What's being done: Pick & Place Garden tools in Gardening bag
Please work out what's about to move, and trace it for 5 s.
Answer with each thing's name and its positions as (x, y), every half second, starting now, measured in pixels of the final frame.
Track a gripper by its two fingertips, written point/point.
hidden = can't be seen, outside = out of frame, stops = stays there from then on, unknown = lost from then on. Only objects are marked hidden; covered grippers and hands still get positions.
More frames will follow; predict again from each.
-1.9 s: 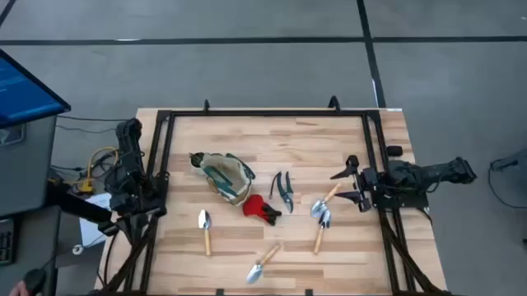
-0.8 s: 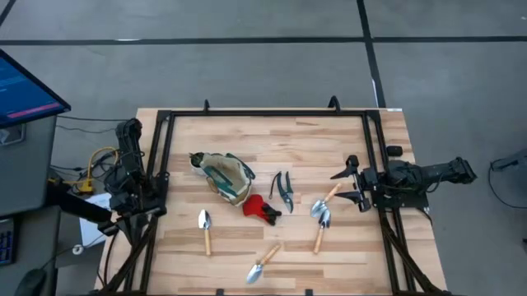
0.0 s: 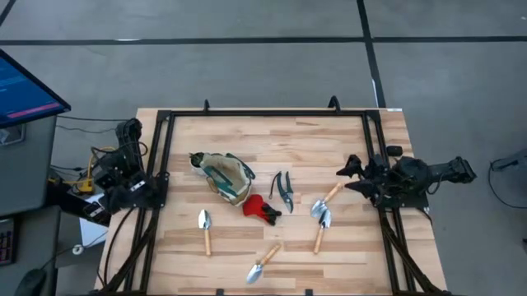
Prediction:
red and black glove: (261, 210) (261, 210) (261, 210) (261, 210) (261, 210) (261, 210) (260, 206) (253, 190) (246, 173) (239, 161) (231, 164)
robot's left gripper: (109, 210)/(108, 211) (109, 209)/(108, 210) (123, 192)/(121, 193) (144, 181)/(143, 182) stops
robot's right gripper: (344, 185)/(336, 173) (349, 165)/(342, 155) (357, 153)/(351, 143) (318, 157)/(322, 144) (273, 192)/(278, 177) (259, 208)/(263, 194) (260, 214)/(264, 200) (264, 208)/(264, 206) (273, 191)/(273, 189) (231, 161)/(232, 159) (221, 168)/(222, 166)

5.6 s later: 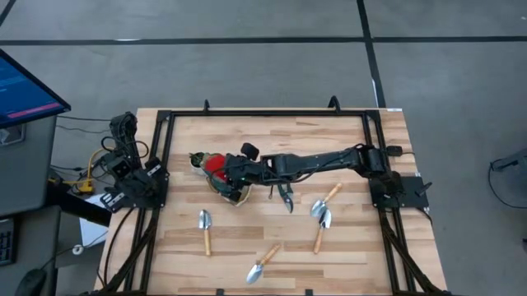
red and black glove: (221, 168) (227, 172) stops
green pruning shears: (285, 192) (285, 192) (285, 192) (285, 192) (285, 192) (285, 191) (288, 188) (266, 189) (243, 191) stops
robot's right gripper: (224, 174)/(228, 166) (223, 176)/(229, 162) (268, 167)/(279, 155) (288, 176)/(299, 166) (285, 182)/(295, 173) (286, 183)/(290, 180) (284, 175)/(285, 174) (266, 176)/(268, 174) (243, 184)/(245, 183) (242, 182)/(244, 180) (247, 183)/(249, 182)

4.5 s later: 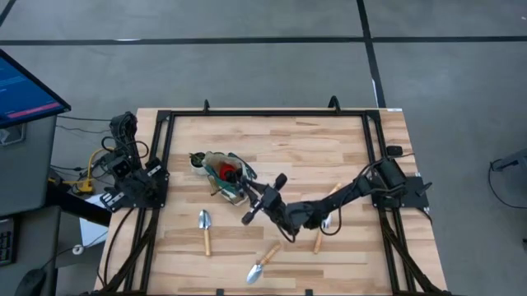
robot's right gripper: (242, 182)/(244, 180) (247, 183)/(249, 182) (244, 181)/(246, 180) (241, 182)/(243, 181) (240, 182)/(242, 180) (234, 185)/(244, 176) (227, 185)/(239, 174) (251, 187)/(259, 171) (253, 198)/(252, 183) (248, 200)/(245, 187) (240, 206)/(238, 193)

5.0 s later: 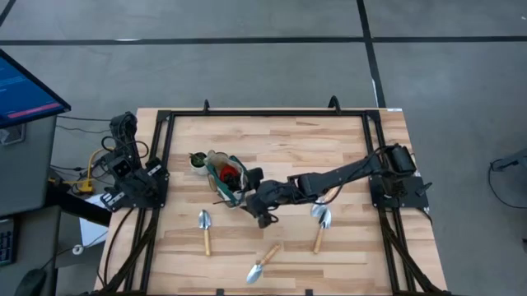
red and black glove: (230, 176) (230, 173) (230, 173) (230, 169) (230, 165) (229, 162) (228, 160) (229, 171) (231, 177) stops
green pruning shears: (235, 198) (233, 198) (231, 199) (231, 196) (230, 193) (229, 187) (228, 183) (229, 193) (229, 198) stops
green and beige gardening bag: (227, 178) (227, 177) (227, 174) (227, 171) (227, 168) (226, 163) (225, 160) (226, 171) (227, 177) stops
robot's right gripper: (240, 206)/(238, 193) (240, 199)/(240, 196) (233, 201)/(233, 197) (235, 201)/(235, 197) (234, 195)/(234, 191) (233, 188)/(233, 184) (233, 184)/(232, 181) (234, 197)/(233, 194) (231, 195)/(231, 192) (232, 201)/(231, 191) (252, 187)/(256, 169)

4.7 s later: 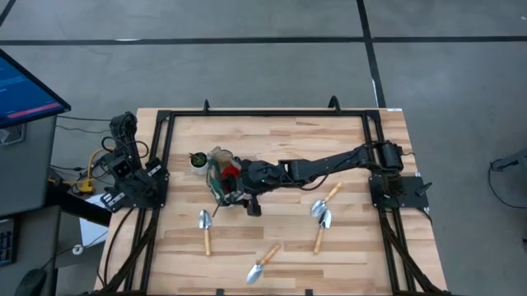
wooden-handled trowel: (325, 201) (325, 201) (325, 201) (325, 201) (325, 201) (319, 197) (306, 182) (278, 147) (257, 148) (244, 153) (240, 158)
robot's right gripper: (232, 203)/(231, 186) (278, 168)/(290, 154) (323, 178)/(340, 177) (329, 189)/(345, 193) (325, 189)/(340, 194) (326, 186)/(331, 188) (303, 165)/(306, 166) (277, 131)/(279, 129) (250, 137)/(251, 135) (237, 147)/(237, 144) (236, 154)/(236, 151)

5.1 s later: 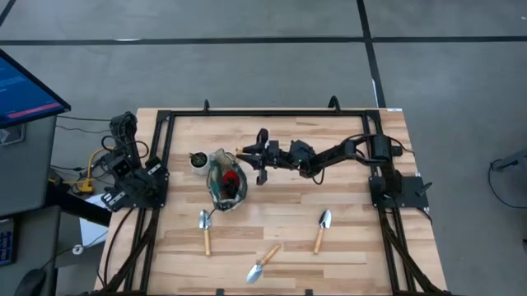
wooden-handled trowel: (240, 158) (242, 155) (241, 157) (242, 161) (245, 161) (242, 162) (241, 167) stops
robot's right gripper: (236, 154)/(236, 151) (238, 149)/(238, 146) (237, 153)/(238, 150) (238, 160)/(237, 157) (241, 157)/(240, 154) (239, 160)/(238, 157) (236, 162)/(236, 159) (234, 162)/(233, 159) (234, 167)/(233, 163) (234, 166)/(233, 163) (234, 170)/(233, 163)

